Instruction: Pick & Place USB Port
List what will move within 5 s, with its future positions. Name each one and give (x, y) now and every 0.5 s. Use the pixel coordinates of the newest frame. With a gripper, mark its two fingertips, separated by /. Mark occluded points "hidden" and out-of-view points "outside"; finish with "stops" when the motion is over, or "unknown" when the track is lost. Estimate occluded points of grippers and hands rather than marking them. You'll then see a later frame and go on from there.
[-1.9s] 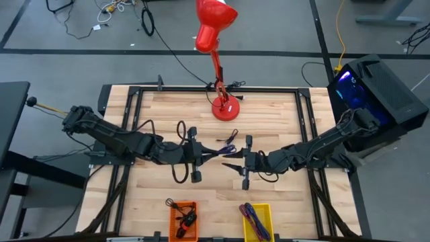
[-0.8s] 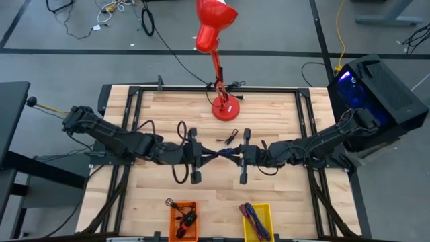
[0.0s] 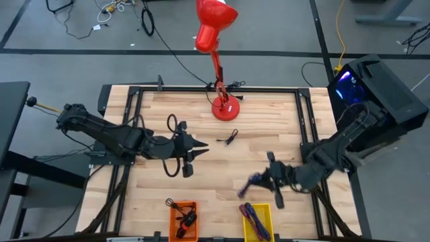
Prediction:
blue coiled cable: (249, 185) (258, 208) (262, 218) (262, 222) (259, 221) stops
robot's right gripper: (248, 181)/(248, 181) (258, 207)/(258, 207) (263, 217)/(263, 217) (260, 218)/(260, 218) (259, 219)/(259, 214) (263, 216)/(263, 208) (265, 174)/(267, 168) (253, 149)/(256, 144) (236, 142)/(237, 137) (230, 145)/(231, 141) (229, 143)/(230, 136)

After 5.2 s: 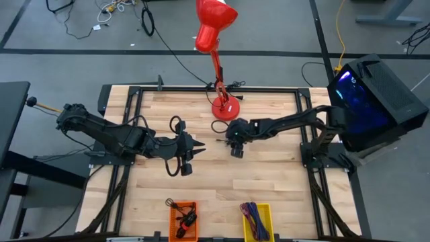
small black USB cable: (229, 138) (228, 137) (228, 136) (224, 141) (223, 140) stops
robot's left gripper: (205, 145)/(206, 149) (205, 145)/(206, 149) (205, 145)/(206, 149) (205, 144)/(206, 148) (209, 143)/(210, 147) (212, 137)/(213, 142) (220, 141)/(220, 145) (225, 141)/(225, 146) (224, 141)/(225, 146) (225, 148)/(225, 151) (226, 149)/(226, 149)

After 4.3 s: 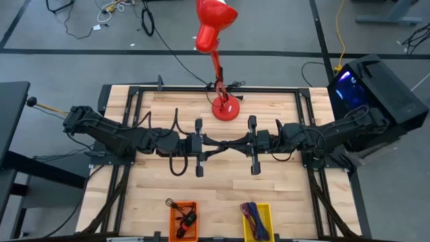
small black USB cable: (220, 143) (221, 142) (221, 142) (221, 142) (206, 163) (192, 185) (177, 206) (177, 214) (177, 216) (180, 215) (183, 214)
robot's left gripper: (225, 147)/(225, 152) (226, 149)/(226, 149) (224, 146)/(224, 146) (224, 146)/(224, 146) (219, 151)/(219, 151) (192, 187)/(192, 187) (180, 214)/(180, 214) (176, 223)/(176, 223) (177, 223)/(177, 223) (177, 221)/(179, 224) (186, 206)/(187, 211)
robot's right gripper: (226, 144)/(226, 144) (226, 142)/(226, 142) (225, 141)/(225, 141) (226, 143)/(226, 138) (235, 144)/(235, 135) (247, 137)/(248, 128) stops

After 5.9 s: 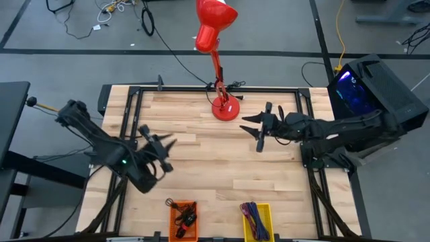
robot's left gripper: (176, 136)/(179, 141) (156, 114)/(160, 118) (157, 121)/(159, 121) (158, 125)/(159, 125) (163, 134)/(164, 135) (163, 136)/(164, 137) (167, 132)/(167, 132) (160, 115)/(160, 115) stops
robot's right gripper: (240, 126)/(242, 118) (241, 125)/(242, 119) (242, 132)/(243, 126) (239, 135)/(240, 130) (239, 135)/(240, 130) (247, 126)/(248, 121) (271, 115)/(270, 110) (305, 108)/(301, 102) (314, 115)/(310, 109) (292, 120)/(290, 115) (279, 126)/(279, 119)

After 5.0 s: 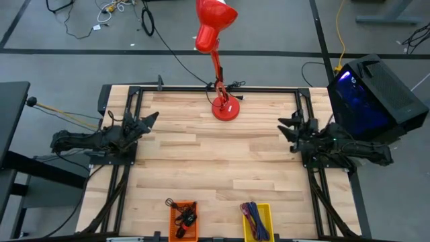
robot's left gripper: (159, 113)/(159, 113) (168, 141)/(168, 142) (169, 149)/(169, 150) (171, 143)/(171, 144) stops
robot's right gripper: (279, 126)/(279, 119) (270, 127)/(272, 121) stops

